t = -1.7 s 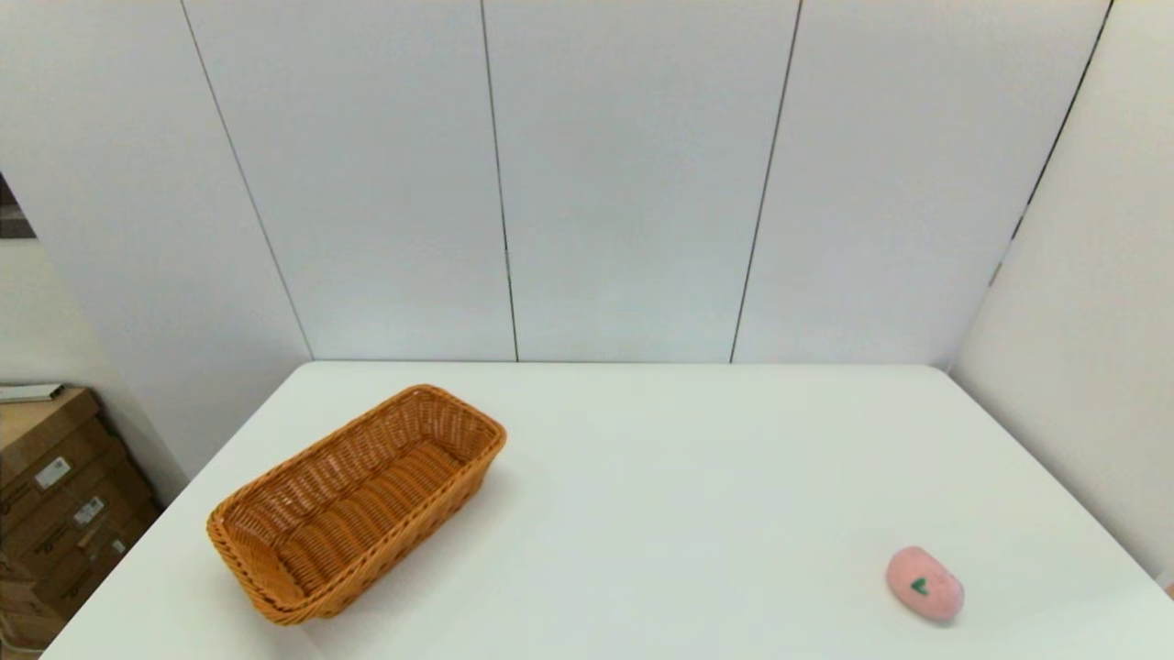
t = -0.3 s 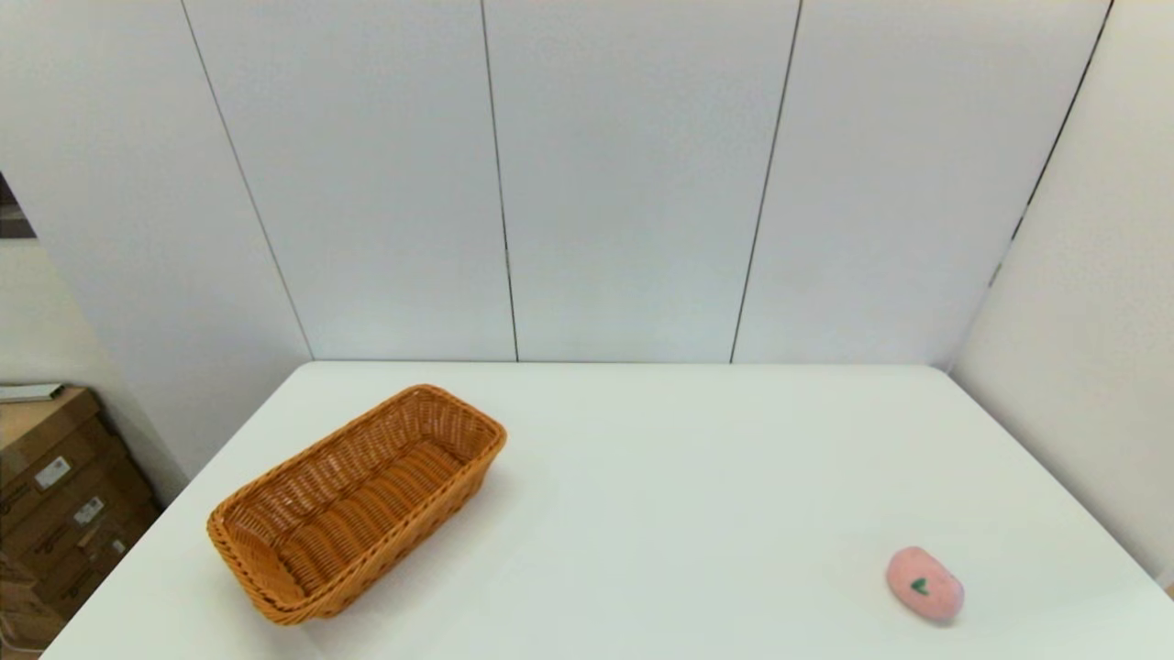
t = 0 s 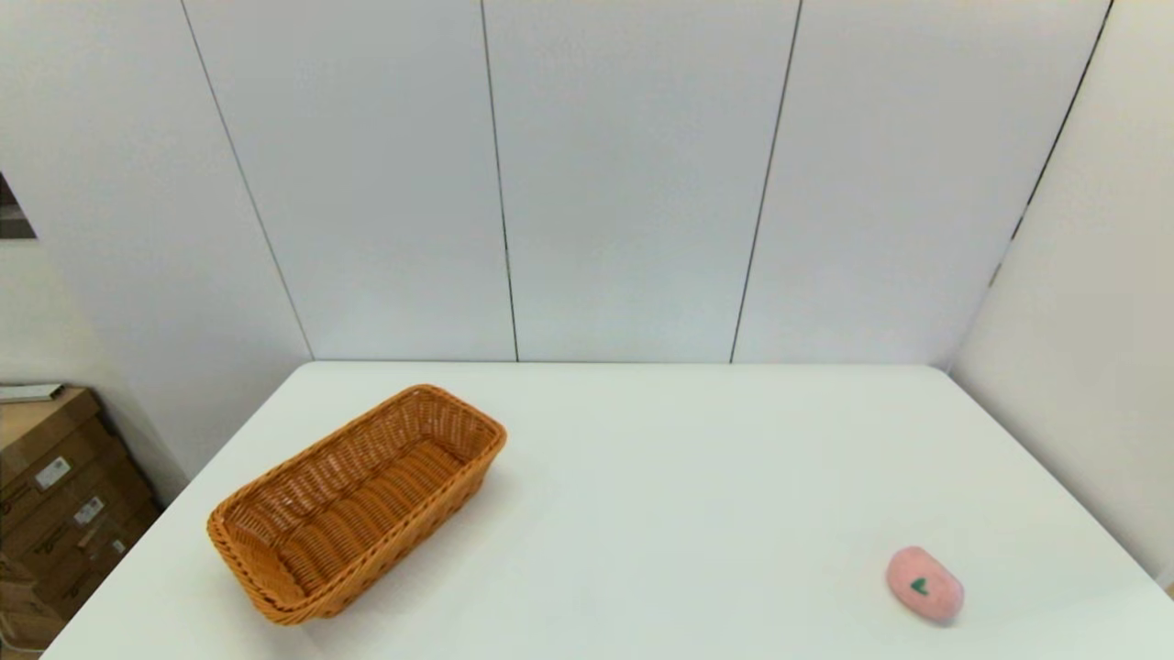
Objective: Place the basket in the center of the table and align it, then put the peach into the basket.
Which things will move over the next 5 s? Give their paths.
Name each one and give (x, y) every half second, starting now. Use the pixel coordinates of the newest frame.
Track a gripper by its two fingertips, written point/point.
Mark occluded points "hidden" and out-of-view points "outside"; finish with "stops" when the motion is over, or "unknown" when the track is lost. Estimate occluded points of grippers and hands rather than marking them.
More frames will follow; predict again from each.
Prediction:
brown wicker basket: (358, 504) (358, 504) (358, 504) (358, 504) (358, 504) (360, 502) (367, 495) (385, 480) (492, 466) (566, 479) (620, 503)
left gripper: outside outside (270, 564)/(163, 658) (309, 552)/(221, 647) (309, 529)/(231, 625) (312, 527)/(249, 606) (300, 542)/(270, 581) (311, 535)/(296, 554) (394, 505)/(383, 514) (456, 505)/(447, 512) (505, 519)/(496, 524)

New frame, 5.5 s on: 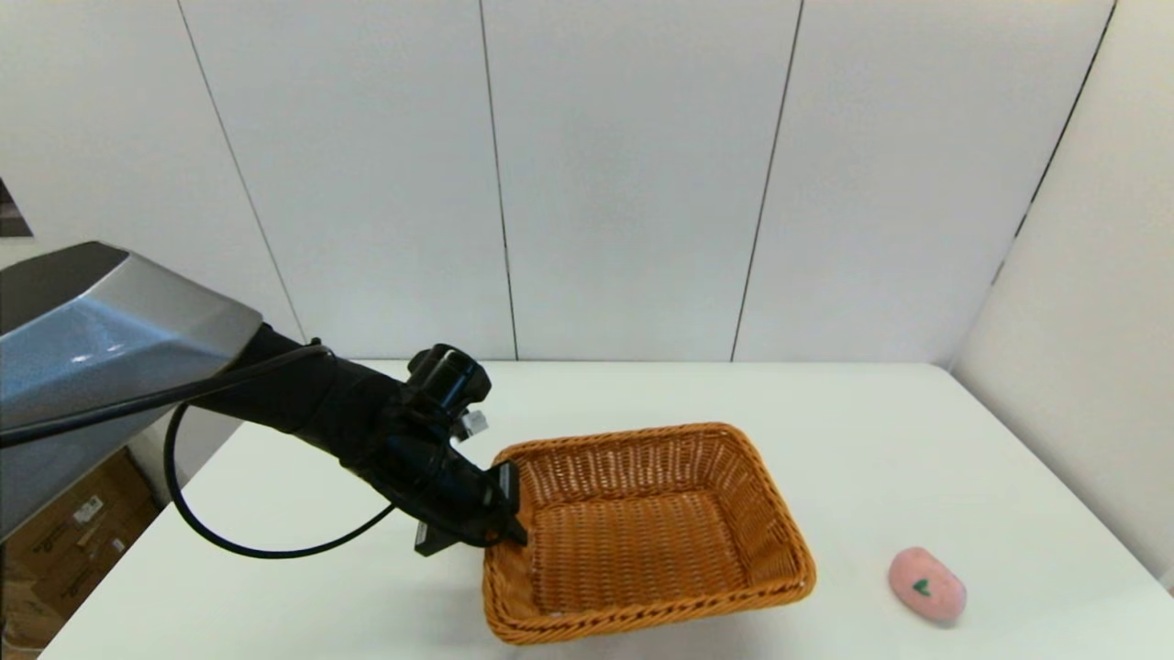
brown wicker basket: (646, 533) (641, 551) stops
left gripper: (526, 541)/(517, 544) (522, 552)/(512, 555) (519, 556)/(509, 560) (527, 555)/(501, 565) (536, 546)/(484, 566) (500, 473)/(431, 504) (381, 374)/(297, 408) (306, 319)/(215, 354) outside outside outside

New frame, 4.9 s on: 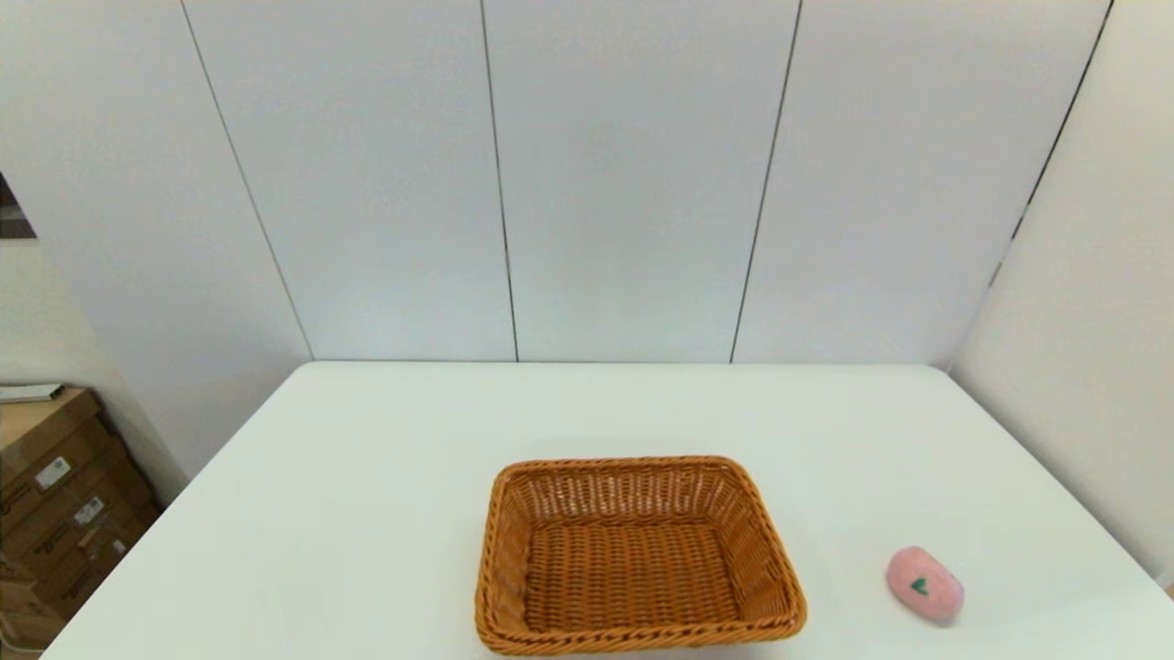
pink peach: (926, 585) (926, 585) (926, 585) (926, 585) (926, 585) (926, 585) (926, 585) (926, 585) (926, 585) (920, 578) (904, 536)
right gripper: outside outside outside outside (1086, 622)/(1172, 590) (1003, 608)/(1103, 570) (928, 597)/(1014, 556) (898, 602)/(969, 555) (885, 595)/(952, 551) (896, 583)/(938, 556) (899, 542)/(927, 526)

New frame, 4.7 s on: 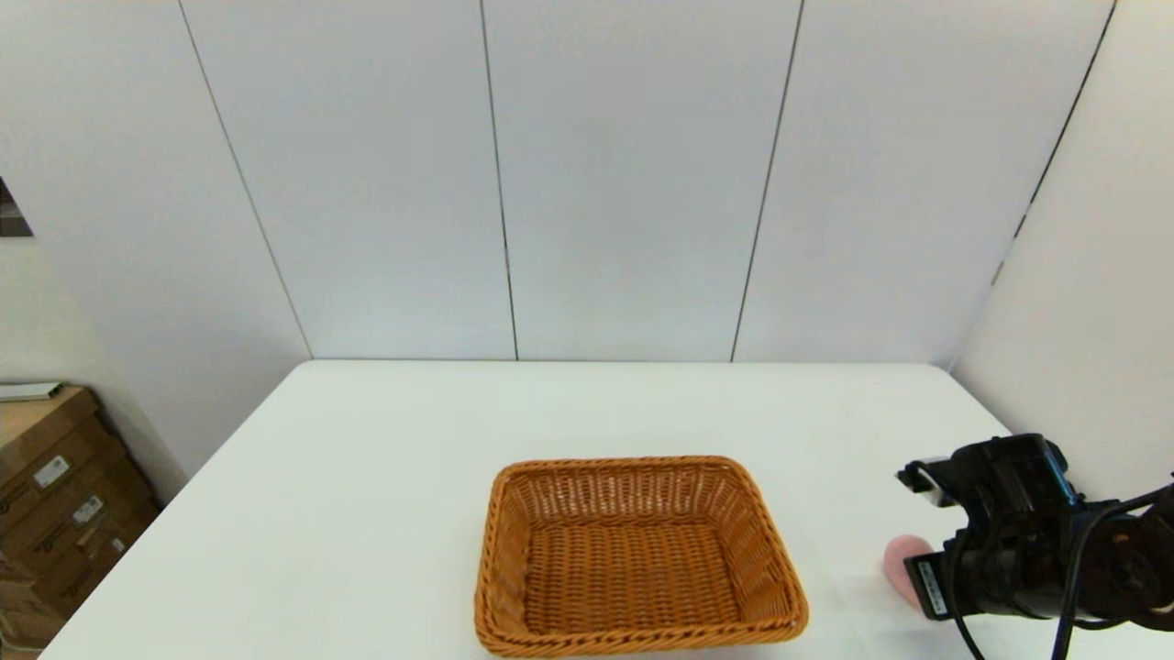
pink peach: (915, 574) (876, 496) (768, 413) (684, 461) (677, 515) (675, 570) (675, 581) stops
right gripper: (904, 577)/(932, 559) (875, 503)/(903, 490) (769, 417)/(798, 409) (686, 464)/(717, 455) (690, 447)/(740, 428) (700, 426)/(770, 395) (844, 345)/(952, 310) outside outside outside outside

